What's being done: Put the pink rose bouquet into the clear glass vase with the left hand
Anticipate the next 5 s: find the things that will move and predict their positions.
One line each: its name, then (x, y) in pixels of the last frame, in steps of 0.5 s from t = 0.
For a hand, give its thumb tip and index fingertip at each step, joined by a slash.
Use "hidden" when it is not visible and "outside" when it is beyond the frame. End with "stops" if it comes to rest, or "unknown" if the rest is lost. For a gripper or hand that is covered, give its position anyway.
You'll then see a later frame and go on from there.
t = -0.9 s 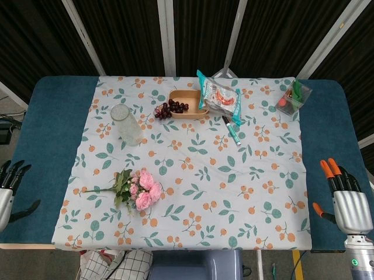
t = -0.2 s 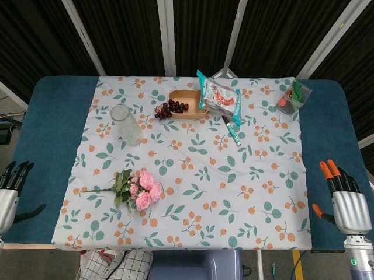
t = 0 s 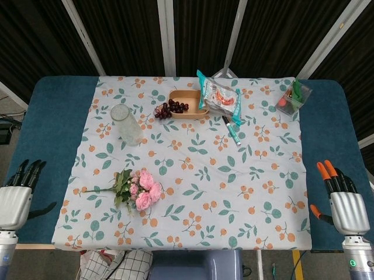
pink rose bouquet: (134, 190) (134, 190) (134, 190) (136, 188) (134, 183) (139, 162) (127, 121) (116, 87) (113, 71) (125, 79) (124, 94)
left robot hand: (56, 202)/(46, 162) (106, 206)/(107, 167) (135, 207)/(140, 170) (135, 198)/(141, 171) (134, 189)/(140, 167) (129, 171)/(137, 139) (116, 137)/(119, 105) (106, 105)/(107, 74) (104, 88)/(104, 57) (117, 95)/(118, 66) (116, 107)/(119, 79)
right robot hand: (311, 205)/(318, 163) (313, 205)/(321, 162) (318, 204)/(329, 162) (318, 203)/(328, 160) (317, 203)/(328, 160) (315, 203)/(325, 161) (318, 201)/(328, 159) (322, 198)/(334, 157) (323, 197)/(336, 156) (325, 196)/(338, 156) (325, 197)/(340, 156)

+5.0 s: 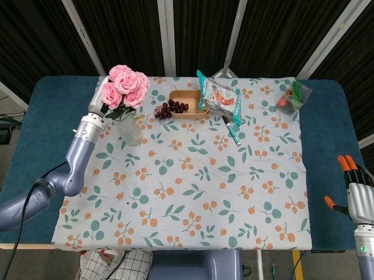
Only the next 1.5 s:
pink rose bouquet: (124, 94) (117, 106) (106, 115) (102, 110)
left robot hand: (116, 107)/(119, 79) (109, 121)/(110, 88) (96, 135)/(93, 96) (68, 141)/(61, 110)
right robot hand: (325, 197)/(340, 156) (323, 197)/(337, 156) (320, 198)/(334, 156) (314, 198)/(326, 156)

